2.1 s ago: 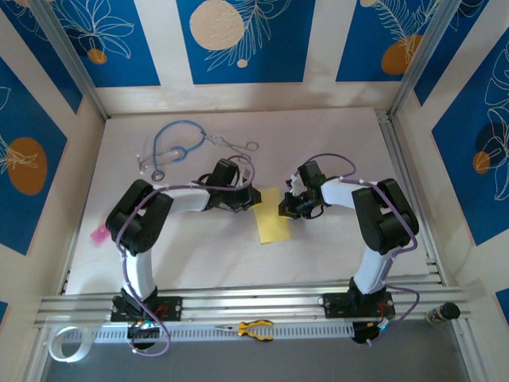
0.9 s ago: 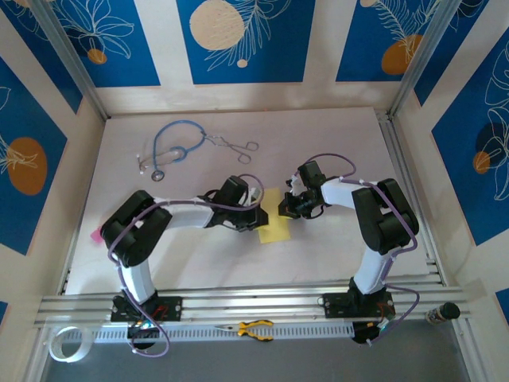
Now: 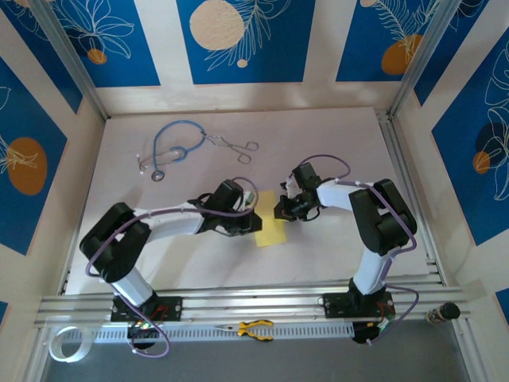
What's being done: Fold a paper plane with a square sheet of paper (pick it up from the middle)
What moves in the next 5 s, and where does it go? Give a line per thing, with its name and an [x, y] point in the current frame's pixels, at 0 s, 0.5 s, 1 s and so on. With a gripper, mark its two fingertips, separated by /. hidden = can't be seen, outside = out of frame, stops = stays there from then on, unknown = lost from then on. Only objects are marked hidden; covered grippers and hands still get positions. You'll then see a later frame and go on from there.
robot's left gripper: [259, 229]/[261, 228] [254, 204]/[255, 203] [254, 207]/[255, 206] [255, 207]/[255, 206] [256, 206]/[256, 206] [256, 206]/[257, 206] [256, 206]/[257, 206] [258, 205]/[259, 205] [263, 203]/[264, 203] [266, 201]/[267, 201] [263, 196]/[270, 196]
robot's right gripper: [275, 218]/[276, 218] [273, 221]/[273, 221] [279, 216]/[281, 217] [279, 230]/[286, 235] [279, 233]/[287, 238] [278, 237]/[285, 242] [281, 236]/[288, 241] [277, 233]/[283, 238] [277, 222]/[281, 226] [278, 221]/[280, 223] [279, 220]/[279, 220]

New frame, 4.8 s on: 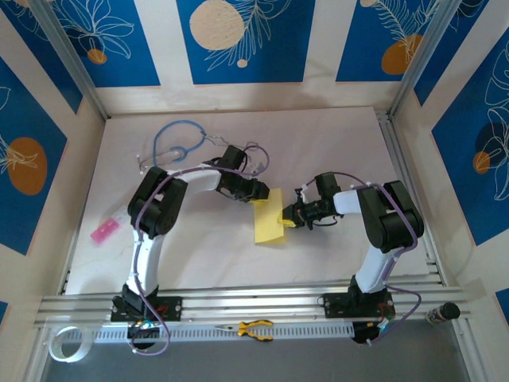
robot's left gripper: [264, 201]/[270, 199] [271, 215]/[278, 220] [274, 234]/[283, 246] [274, 227]/[281, 236] [277, 230]/[279, 233] [280, 233]/[281, 233] [281, 228]/[282, 228] [280, 228]/[281, 228] [280, 229]/[280, 229] [272, 232]/[272, 232] [274, 228]/[275, 229]
robot's right gripper: [279, 220]/[279, 221] [278, 219]/[279, 219] [278, 218]/[278, 219] [278, 218]/[278, 219] [278, 218]/[279, 219] [287, 212]/[291, 217] [298, 215]/[302, 219] [288, 235]/[288, 236] [288, 236]/[288, 236] [287, 231]/[287, 231] [282, 233]/[282, 233]

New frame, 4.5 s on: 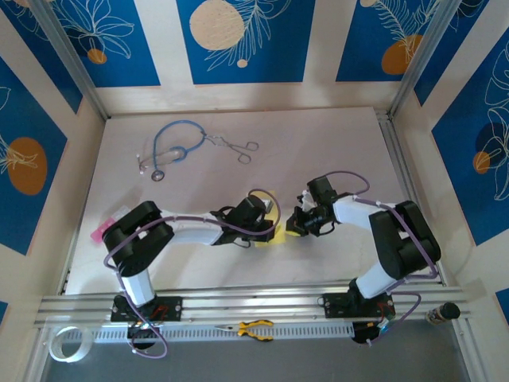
robot's left gripper: [272, 232]/[272, 232] [274, 228]/[275, 228] [275, 228]/[275, 229] [269, 222]/[270, 222] [263, 227]/[264, 227] [260, 225]/[260, 225] stops

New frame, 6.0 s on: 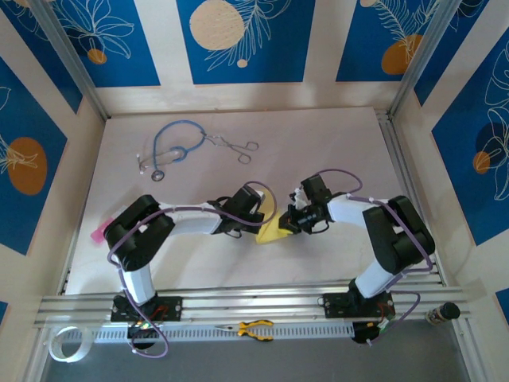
robot's left gripper: [257, 222]/[258, 222] [257, 222]/[258, 222] [257, 222]/[257, 222] [257, 222]/[257, 222] [257, 222]/[257, 222] [257, 222]/[258, 222] [257, 222]/[257, 222] [257, 222]/[257, 222] [257, 222]/[257, 222] [250, 220]/[258, 222] [268, 220]/[269, 220]
robot's right gripper: [279, 229]/[279, 229] [267, 222]/[268, 222] [266, 220]/[266, 220] [270, 221]/[270, 221] [271, 215]/[272, 215] [273, 208]/[273, 208] [277, 209]/[277, 209] [267, 211]/[268, 211] [271, 220]/[271, 220] stops

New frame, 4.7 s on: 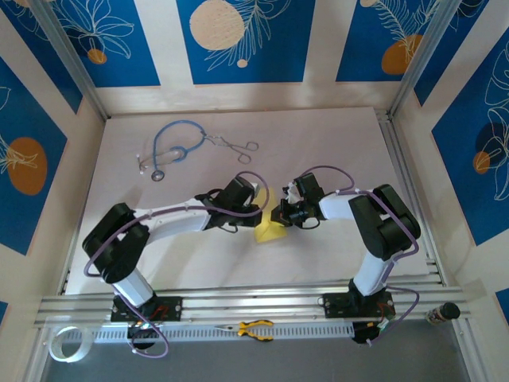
robot's left gripper: [253, 217]/[258, 217] [269, 228]/[269, 228] [267, 232]/[267, 232] [263, 235]/[263, 235] [267, 227]/[268, 227] [266, 236]/[266, 236] [262, 239]/[262, 239] [260, 242]/[260, 242] [262, 232]/[263, 232] stops

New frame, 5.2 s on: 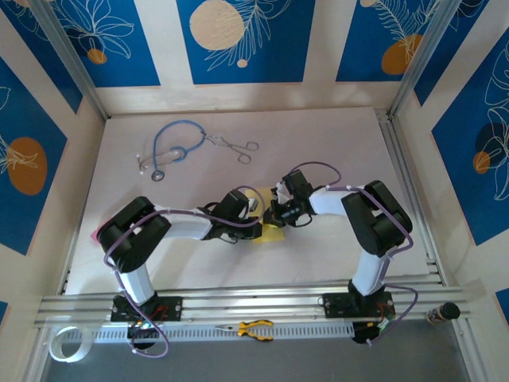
robot's left gripper: [260, 233]/[260, 233] [261, 233]/[262, 233] [262, 233]/[262, 233] [264, 231]/[264, 231] [271, 226]/[272, 226] [264, 237]/[264, 237] [256, 242]/[256, 242] [261, 218]/[261, 218] [257, 224]/[257, 224] stops
robot's right gripper: [264, 223]/[264, 223] [279, 209]/[280, 209] [269, 210]/[269, 210] [274, 216]/[274, 216] [274, 215]/[274, 215] [274, 216]/[274, 216] [274, 216]/[274, 216] [274, 216]/[274, 216] [277, 210]/[281, 212] [275, 231]/[283, 235] [274, 233]/[282, 237]

